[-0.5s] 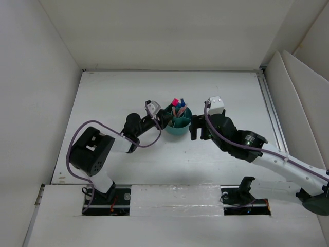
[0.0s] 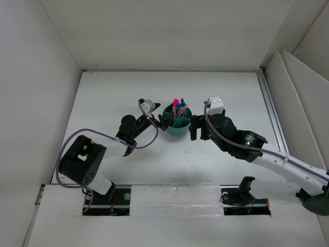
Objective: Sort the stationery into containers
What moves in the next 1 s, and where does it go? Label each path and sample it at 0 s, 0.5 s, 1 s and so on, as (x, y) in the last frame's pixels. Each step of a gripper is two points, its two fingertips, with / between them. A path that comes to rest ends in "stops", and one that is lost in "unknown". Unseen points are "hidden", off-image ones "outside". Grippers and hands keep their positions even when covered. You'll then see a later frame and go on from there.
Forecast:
robot's left gripper: (160, 103)/(173, 114) (131, 95)/(147, 89) (112, 126)/(128, 115)
robot's right gripper: (190, 127)/(208, 122) (198, 121)/(218, 119) (227, 122)/(247, 125)

